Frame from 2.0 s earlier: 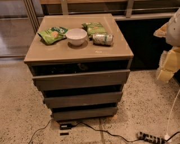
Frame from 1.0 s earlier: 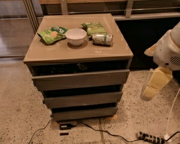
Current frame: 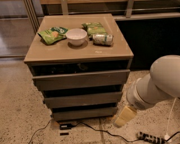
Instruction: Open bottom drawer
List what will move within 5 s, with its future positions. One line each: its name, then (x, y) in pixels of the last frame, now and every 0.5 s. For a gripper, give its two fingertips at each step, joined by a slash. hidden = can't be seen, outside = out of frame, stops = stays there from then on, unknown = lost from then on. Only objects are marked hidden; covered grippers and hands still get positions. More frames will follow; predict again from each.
robot gripper with yellow fingers: (129, 92)/(116, 126) (127, 94)/(117, 130) (126, 95)/(118, 135) (115, 100)/(113, 140) (111, 104)/(109, 142) (110, 104)/(107, 142) (106, 105)/(103, 140) (107, 104)/(104, 136) (107, 106)/(104, 136) (106, 107)/(103, 136) (104, 111)/(102, 132)

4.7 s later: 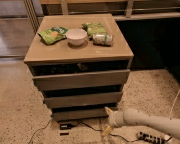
robot gripper with yellow fingers: (105, 107)/(103, 136) (103, 112)/(101, 130) (101, 117)/(101, 125) (101, 120)/(101, 122) (99, 120)/(99, 122) (96, 118)/(96, 120) (95, 117)/(95, 119) (95, 117)/(95, 119) (95, 115)/(95, 117) (96, 114)/(95, 116) (97, 113)/(97, 115)

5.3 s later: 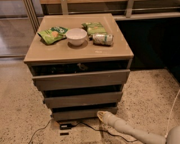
robot gripper with yellow fingers: (98, 112)/(97, 114) (99, 111)/(99, 112) (101, 109)/(100, 111) (101, 108)/(100, 109) (100, 107)/(99, 108) (100, 106)/(99, 107) (99, 105)/(99, 107) (100, 105)/(100, 106) stops

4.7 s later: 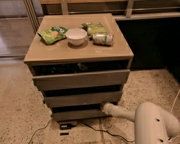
gray wooden drawer: (84, 112) (84, 112) (84, 112) (84, 113) (84, 113) (85, 113) (85, 114) (85, 114) (85, 116) stops
robot gripper with yellow fingers: (101, 105)/(100, 106) (101, 105)/(101, 107) (101, 105)/(101, 107) (101, 106)/(101, 107) (101, 106)/(101, 108) (101, 107)/(101, 108) (101, 107)/(101, 109) (100, 108)/(100, 110) (99, 112)/(100, 114) (101, 115)/(101, 116) (102, 115)/(102, 117)

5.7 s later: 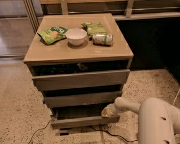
gray wooden drawer: (85, 117) (85, 117) (85, 117) (85, 117) (85, 117) (85, 118) (85, 118) (86, 119) (86, 120) (86, 121) (86, 122)
robot gripper with yellow fingers: (102, 114)/(102, 116) (101, 113)/(102, 115) (100, 113)/(100, 115) (100, 113)/(100, 114) (98, 113)/(98, 114) (97, 113)/(97, 115) (98, 115)/(98, 116) (99, 117)/(100, 119) (100, 120)/(100, 121) (100, 122)/(101, 124) (101, 125)/(102, 127)

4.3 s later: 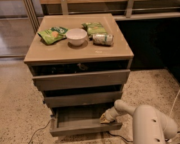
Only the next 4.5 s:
gray wooden drawer: (86, 121) (86, 122) (86, 123) (86, 124) (87, 126) (87, 127) stops
robot gripper with yellow fingers: (100, 121)/(101, 123) (101, 124)/(102, 126) (102, 127)/(103, 129) (103, 130)/(104, 132) (103, 133)/(105, 135) (104, 136)/(105, 138) (106, 139)/(108, 140) (108, 140)/(110, 142) (108, 140)/(110, 142) (107, 131)/(116, 143)

